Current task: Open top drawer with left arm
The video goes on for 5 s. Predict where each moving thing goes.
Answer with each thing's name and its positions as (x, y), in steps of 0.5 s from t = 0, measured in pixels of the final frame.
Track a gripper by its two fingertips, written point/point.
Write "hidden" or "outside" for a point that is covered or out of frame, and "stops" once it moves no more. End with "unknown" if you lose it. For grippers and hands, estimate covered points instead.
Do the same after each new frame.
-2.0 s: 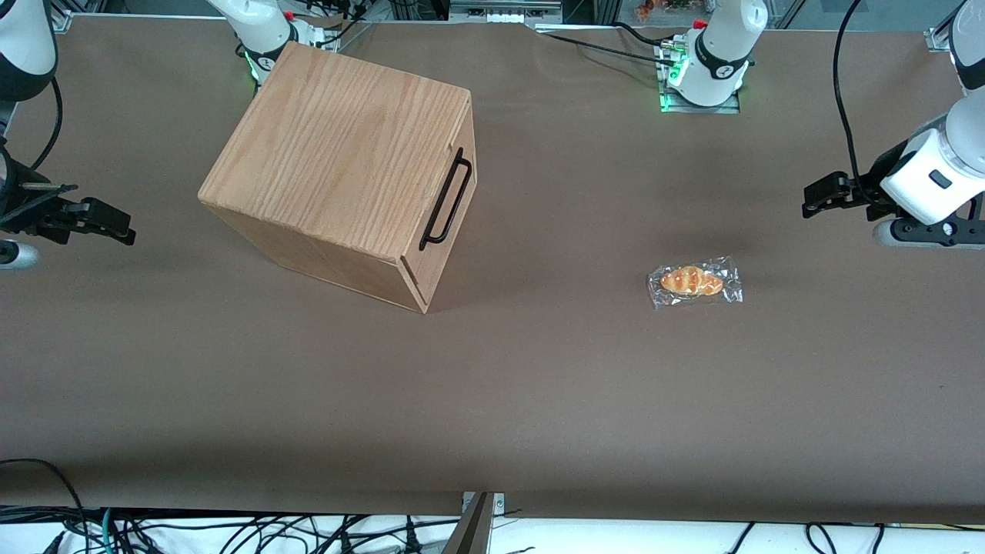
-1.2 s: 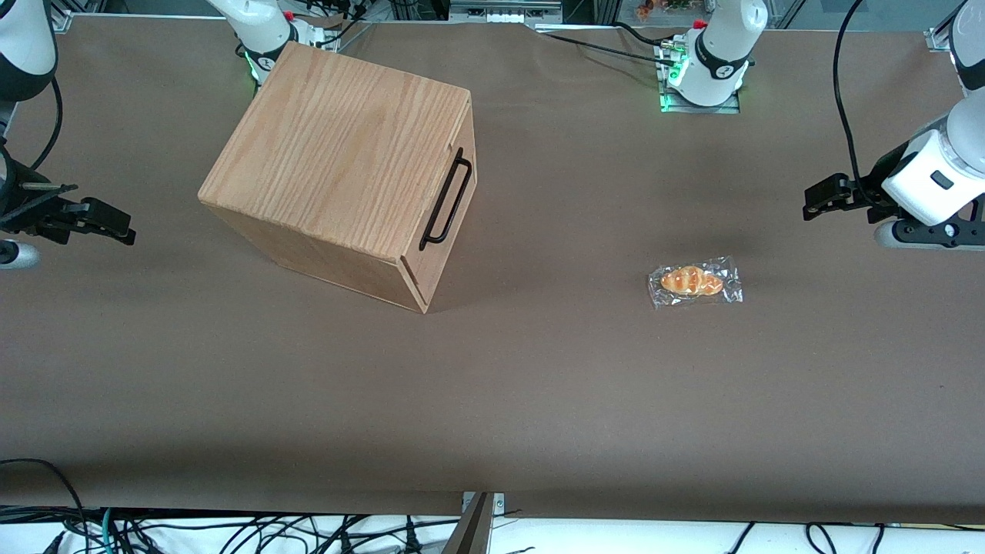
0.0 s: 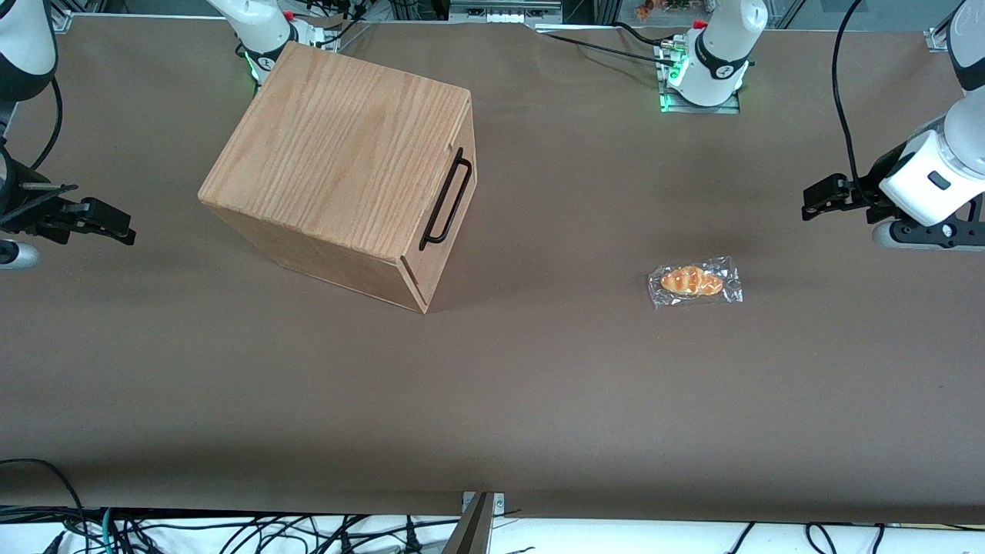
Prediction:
gripper: (807, 214)/(867, 216) (763, 210)/(823, 212) (692, 195)/(750, 194) (636, 184)/(691, 181) (568, 164)/(622, 158) (520, 154)/(572, 145) (493, 159)/(543, 149) (471, 171)/(519, 162) (472, 185)/(519, 176) (461, 183)/(508, 175) (458, 187)/(504, 183)

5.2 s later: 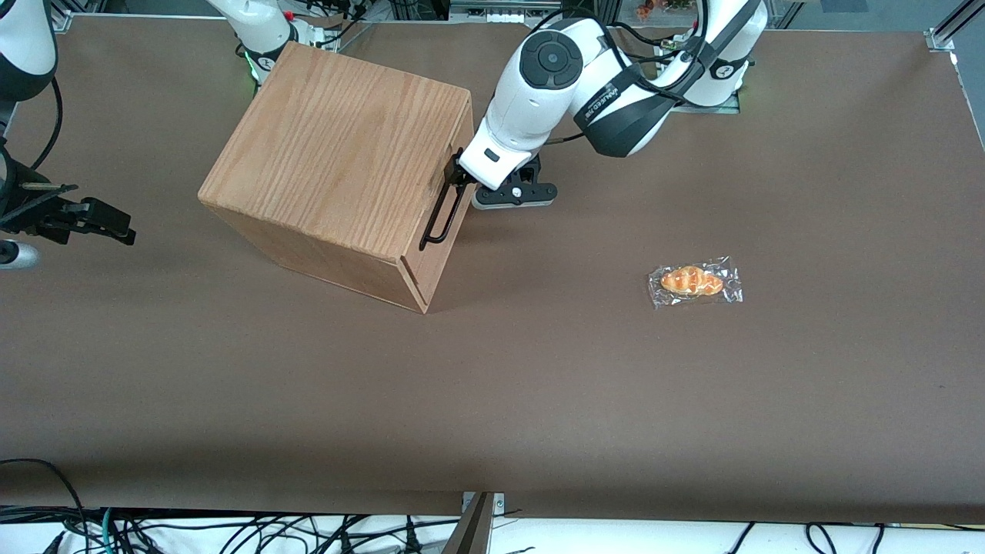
wooden top drawer with black handle: (382, 185) (382, 185) (382, 185) (382, 185) (382, 185) (385, 186) (395, 189) (405, 192) (417, 195) (427, 198) (434, 200)
gripper: (459, 189)/(506, 186) (451, 189)/(498, 191) (453, 192)/(501, 195) (454, 194)/(501, 198) (451, 196)/(497, 200) (456, 203)/(502, 207) (460, 206)/(507, 209) (476, 212)/(523, 214) (488, 217)/(536, 218) (500, 219)/(547, 218) (503, 220)/(550, 220)

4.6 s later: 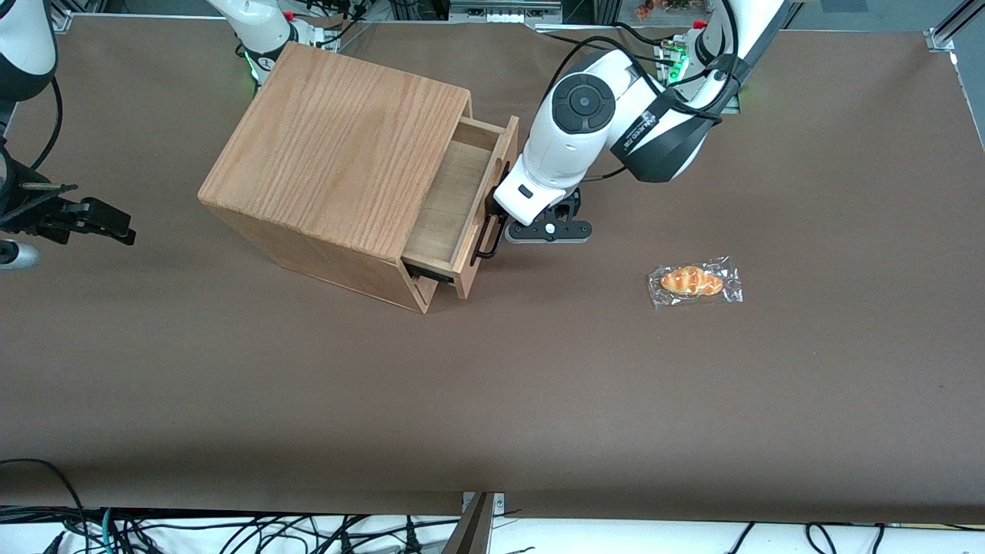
wooden top drawer with black handle: (429, 198) (436, 201) (442, 203) (451, 205) (460, 207) stops
gripper: (501, 219)/(548, 219) (506, 223)/(554, 222) (514, 228)/(561, 227) (515, 228)/(563, 228) (523, 230)/(571, 230) (552, 241)/(601, 240) (565, 241)/(615, 239) (628, 256)/(680, 246) (712, 274)/(766, 265) (782, 276)/(842, 270) (814, 273)/(876, 272)

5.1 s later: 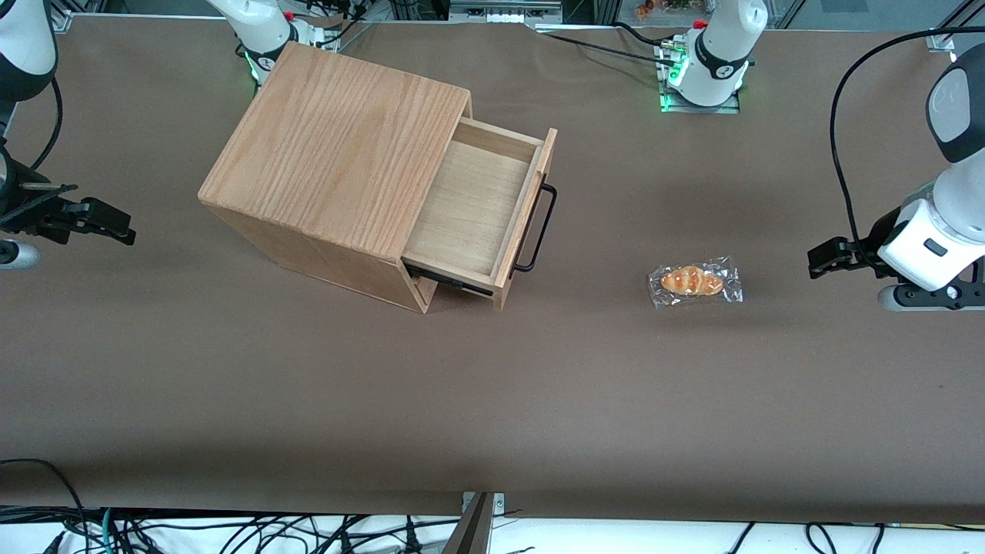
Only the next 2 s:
gripper: (814, 272)/(875, 271) (843, 262)/(906, 263) (832, 254)/(891, 255) (830, 251)/(889, 253) (830, 244)/(889, 246)

